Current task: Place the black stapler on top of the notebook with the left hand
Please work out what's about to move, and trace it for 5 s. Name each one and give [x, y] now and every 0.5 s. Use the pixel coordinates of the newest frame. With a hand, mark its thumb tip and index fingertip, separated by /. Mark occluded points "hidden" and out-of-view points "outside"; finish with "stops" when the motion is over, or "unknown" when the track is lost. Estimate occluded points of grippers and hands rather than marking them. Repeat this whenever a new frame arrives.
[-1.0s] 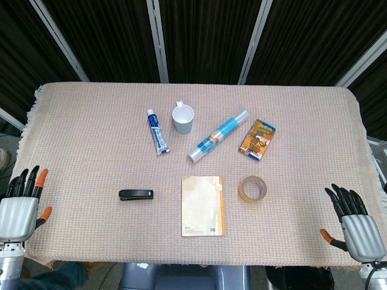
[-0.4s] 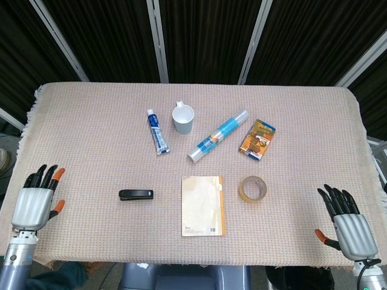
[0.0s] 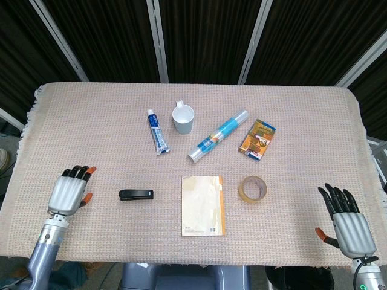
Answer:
black stapler: [136, 195] [136, 195] [136, 195] [137, 196] [140, 198] [155, 199] [183, 199] [202, 200] stops
left robot hand: [91, 193]/[95, 167] [121, 205]/[130, 180] [126, 202]/[134, 181] [138, 202]/[145, 185] [146, 204]/[151, 189] [160, 204]/[166, 188] [189, 203]/[196, 188] [207, 205]/[216, 190] [204, 205]/[216, 185] [175, 204]/[191, 171] [87, 201]/[91, 164]
right robot hand: [316, 228]/[319, 188] [319, 228]/[323, 187] [321, 228]/[326, 187] [318, 231]/[320, 190] [315, 233]/[316, 192] [319, 232]/[323, 192] [328, 233]/[338, 192] [335, 234]/[349, 192] [337, 233]/[351, 191] [333, 235]/[345, 193] [320, 237]/[324, 196]

